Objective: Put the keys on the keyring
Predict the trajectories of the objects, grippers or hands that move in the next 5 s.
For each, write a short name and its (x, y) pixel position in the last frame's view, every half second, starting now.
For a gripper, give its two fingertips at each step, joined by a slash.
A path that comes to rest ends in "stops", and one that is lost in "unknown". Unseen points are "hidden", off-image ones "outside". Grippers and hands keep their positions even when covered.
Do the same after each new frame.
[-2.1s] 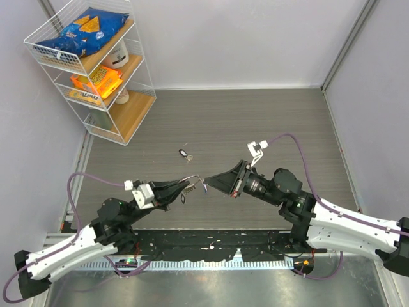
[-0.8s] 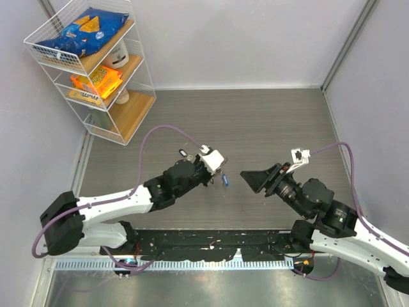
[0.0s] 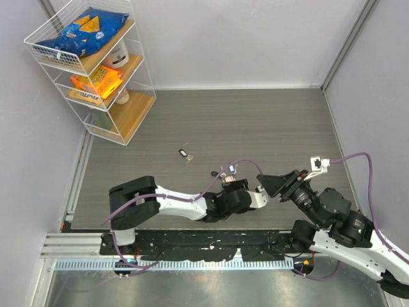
robot's left gripper: (234, 181)/(239, 196) (216, 170)/(230, 190) (194, 168)/(212, 187) (178, 175)/(196, 192) (182, 179)/(197, 195) stops
robot's right gripper: (257, 176)/(265, 176) (261, 171)/(270, 171) (238, 167)/(247, 166) (224, 165)/(229, 164) (224, 169)/(228, 168) (225, 169)/(229, 169) (227, 173)/(231, 173) (231, 176)/(232, 176) (227, 178)/(232, 177) (228, 177)/(236, 175) (233, 179)/(233, 179)

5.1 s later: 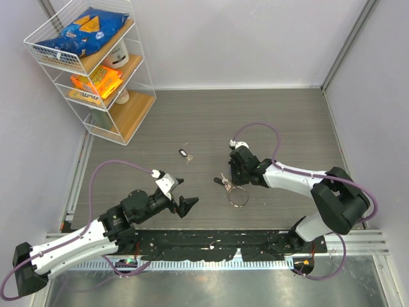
large metal keyring: (238, 195) (238, 196) (238, 197) (238, 197) (238, 197) (238, 197) (238, 197) (238, 197) (238, 198) (236, 196) (231, 188)
key with blue tag: (231, 173) hidden hidden (259, 188) (259, 189) (259, 189) (259, 189) (259, 189) (259, 189) (255, 189) (238, 192)
key with plain black tag: (220, 180) (218, 184) (215, 192) (213, 196) (213, 196) (213, 196) (213, 196) (213, 196) (213, 196) (214, 194) (221, 186)
robot's right gripper: (234, 181)/(234, 181) (224, 183)/(243, 180) (227, 183)/(247, 179) (227, 180)/(235, 177) (227, 185)/(229, 184) (224, 184)/(227, 183) (224, 184)/(227, 183) (225, 184)/(227, 183) (227, 185)/(231, 184) (228, 184)/(229, 184) (232, 173)/(232, 173)

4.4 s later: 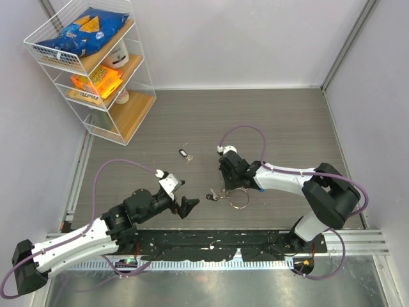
large metal keyring: (238, 198) (233, 190) (230, 186) (220, 185) (214, 180) (210, 179) (211, 181) (211, 181) (210, 183) (208, 181) (205, 186)
key with blue tag: (259, 189) (242, 191) (230, 197) (219, 193) (216, 190) (215, 190) (215, 193) (212, 193) (211, 193) (209, 192) (206, 198)
key with plain black tag: (213, 196) (219, 188) (224, 188) (217, 193) hidden hidden (212, 193) hidden (208, 191) (205, 192) (203, 198)
robot's left gripper: (185, 182)/(199, 199) (186, 183)/(199, 200) (191, 181)/(203, 199) (200, 171)/(214, 188) (203, 164)/(218, 182) (205, 161)/(221, 177) (211, 161)/(219, 170) (210, 160)/(222, 173) (217, 168)/(217, 168) (214, 169)/(214, 170) (212, 179)/(212, 180)
robot's right gripper: (228, 185)/(230, 184) (231, 177)/(232, 177) (229, 171)/(229, 171) (221, 168)/(221, 167) (218, 160)/(219, 159) (212, 162)/(213, 161) (211, 163)/(211, 163) (210, 162)/(211, 162) (210, 162)/(211, 162) (209, 164)/(221, 158) (209, 169)/(221, 161)

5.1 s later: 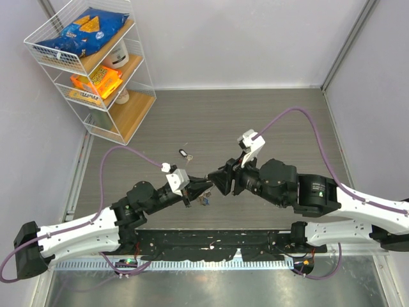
robot's left gripper: (211, 180)/(212, 181) (208, 178)/(209, 178) (207, 176)/(207, 177) (206, 177)/(207, 178) (205, 177)/(206, 178) (205, 177)/(206, 178) (205, 177)/(206, 178) (205, 177)/(206, 178) (205, 177)/(206, 178) (201, 172)/(207, 181) (202, 173)/(206, 180)
robot's right gripper: (209, 176)/(219, 169) (208, 176)/(215, 172) (204, 174)/(211, 171) (201, 173)/(206, 171) (199, 173)/(203, 172) stops

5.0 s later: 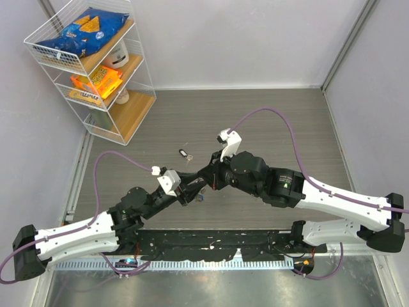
large metal keyring: (200, 187) (198, 187) (197, 186) (191, 181) (178, 176) (163, 174) (162, 174) (163, 174) (163, 174) stops
key with blue tag: (201, 198) (199, 198) (199, 198) (192, 192) (180, 187) (166, 185) (166, 183) (165, 184) (166, 184) stops
key with plain black tag: (197, 198) (196, 196) (195, 196) (188, 191) (178, 188) hidden hidden hidden hidden hidden hidden
key with white-labelled black tag: (185, 155) (185, 155) (185, 155) (185, 155) (185, 155) (185, 155) (186, 155) (186, 156) (186, 157) (189, 163) (210, 172)
robot's left gripper: (202, 173)/(206, 180) (201, 176)/(202, 176) (200, 176)/(201, 176) (194, 171)/(194, 171) (175, 163)/(176, 163) (161, 160)/(161, 160) (160, 160)/(160, 160) (160, 160)/(160, 160) (160, 160)/(161, 160) (160, 160)/(161, 160) (164, 161)/(165, 161)
robot's right gripper: (200, 173)/(200, 173) (200, 173)/(200, 173) (199, 173)/(200, 173) (200, 170)/(211, 165) (203, 154)/(218, 150) (184, 155)/(196, 150) (184, 155)/(196, 150) (183, 158)/(192, 152) (187, 158)/(189, 157) (196, 162)/(197, 161) (209, 165)/(209, 165)

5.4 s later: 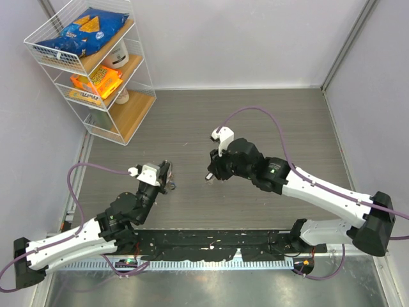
large metal keyring: (169, 174) (169, 174) (169, 174) (169, 174) (169, 174) (169, 174) (170, 174) (176, 176) (181, 180) (185, 183) (183, 184)
key with blue tag: (172, 186) (173, 186) (172, 186) (171, 185) (171, 185) (171, 185) (172, 186) (178, 189) (183, 192) (185, 195) (186, 196)
key with plain black tag: (169, 186) (169, 186) (169, 186) (169, 186) (169, 186) (169, 186) (169, 186) (175, 188) (180, 192) (183, 195) (183, 194)
key with white-labelled black tag: (210, 178) hidden hidden hidden hidden hidden (208, 183) (210, 187) (198, 189) (186, 190) (185, 189)
robot's left gripper: (167, 162)/(168, 162) (168, 162)/(168, 162) (167, 162)/(167, 162) (167, 162)/(167, 162) (167, 162)/(167, 162) (167, 162)/(167, 162) (168, 162)/(168, 162) (175, 165)/(175, 165) (183, 171)/(183, 171) (184, 174)/(184, 174) (182, 174)/(182, 175)
robot's right gripper: (210, 169)/(214, 166) (207, 185)/(217, 179) (201, 180)/(210, 175) (202, 182)/(209, 178) (204, 182)/(209, 179) (207, 179)/(207, 179) (212, 176)/(213, 175) (211, 182)/(211, 182) (197, 188)/(197, 188) (187, 186)/(187, 185) (186, 182)/(186, 182)

